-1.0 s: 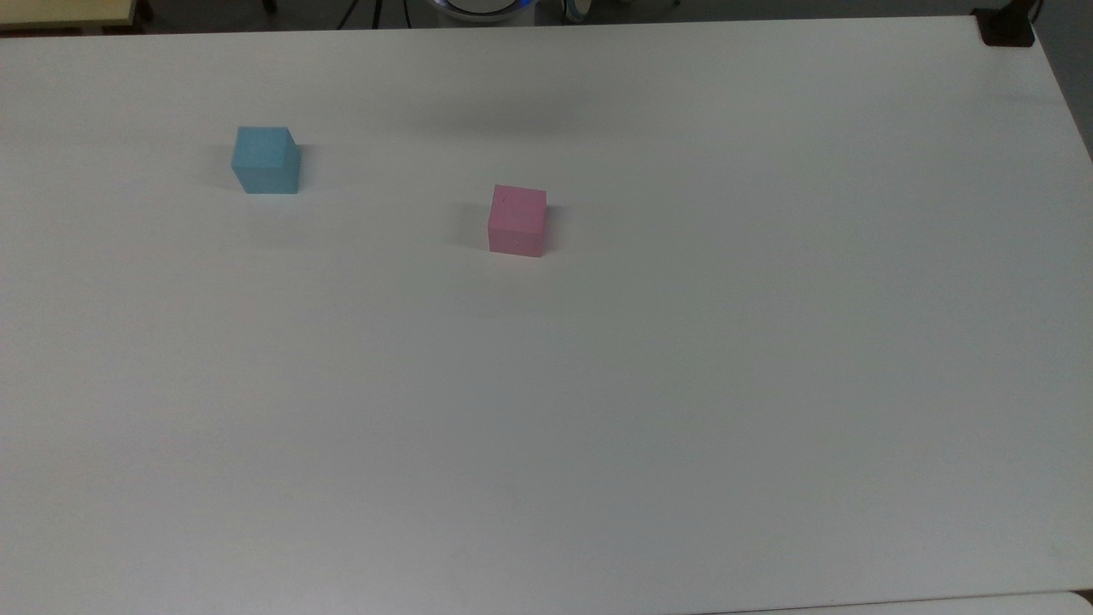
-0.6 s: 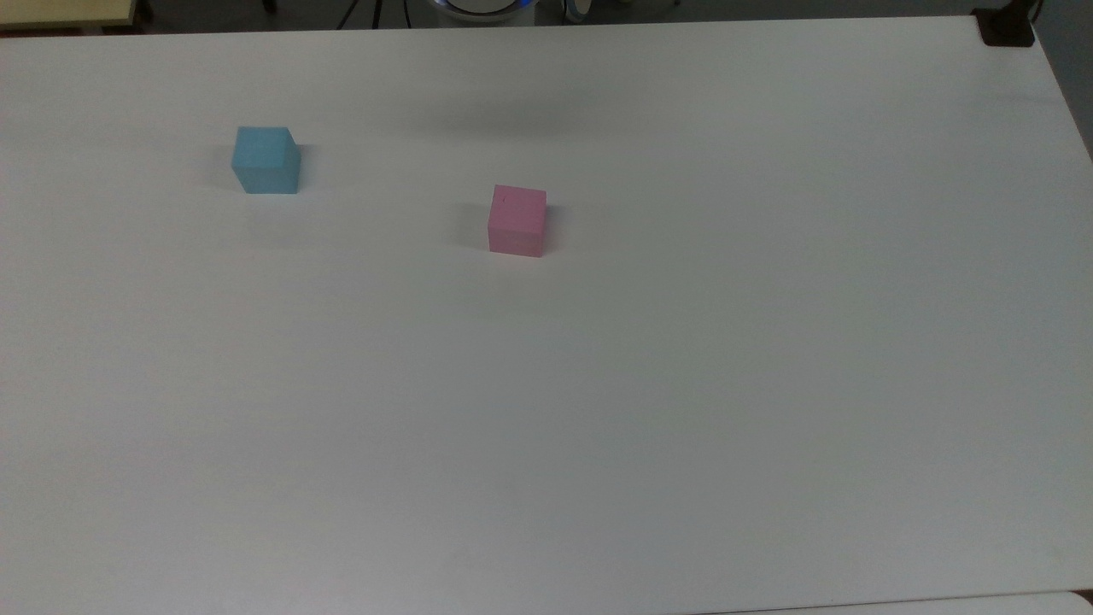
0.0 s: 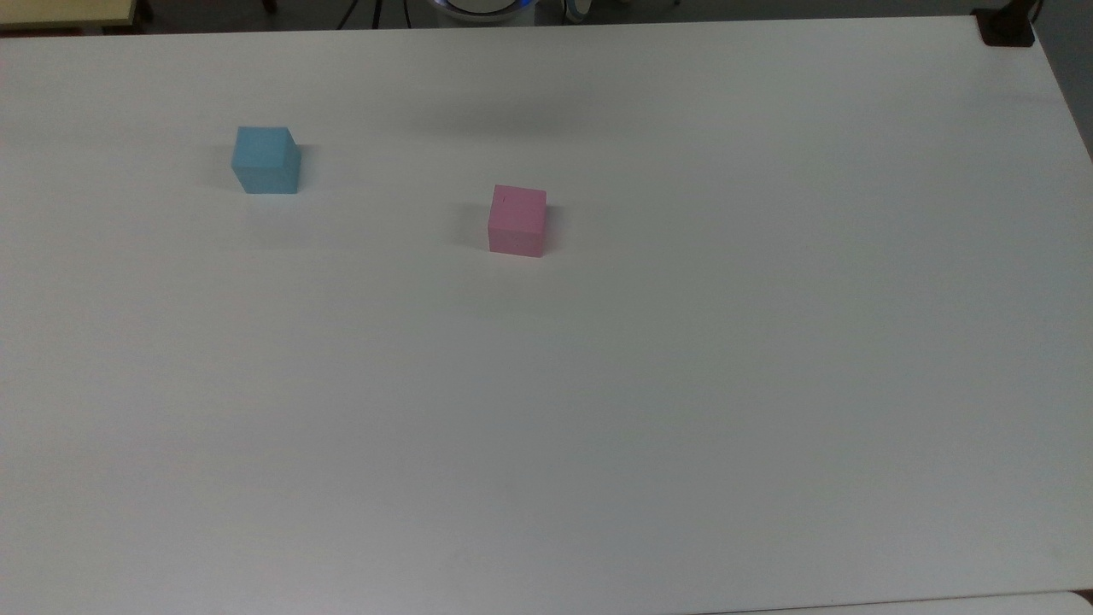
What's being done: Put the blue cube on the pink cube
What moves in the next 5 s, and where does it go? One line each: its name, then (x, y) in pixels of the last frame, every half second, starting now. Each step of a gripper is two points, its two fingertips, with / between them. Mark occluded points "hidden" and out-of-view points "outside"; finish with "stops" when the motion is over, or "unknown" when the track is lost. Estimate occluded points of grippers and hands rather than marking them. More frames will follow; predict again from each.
blue cube: (266, 159) (266, 159) (266, 159) (266, 159) (266, 159) (271, 157) (318, 148) (436, 149) (501, 184) (511, 204) (512, 202)
gripper: outside outside (180, 49)/(264, 38) (200, 109)/(275, 101) (210, 140)/(283, 131) (223, 170)/(293, 160) (279, 149)/(326, 146) (416, 142)/(465, 147) (487, 192)/(534, 199) (483, 204)/(537, 213) (450, 146)/(531, 169)

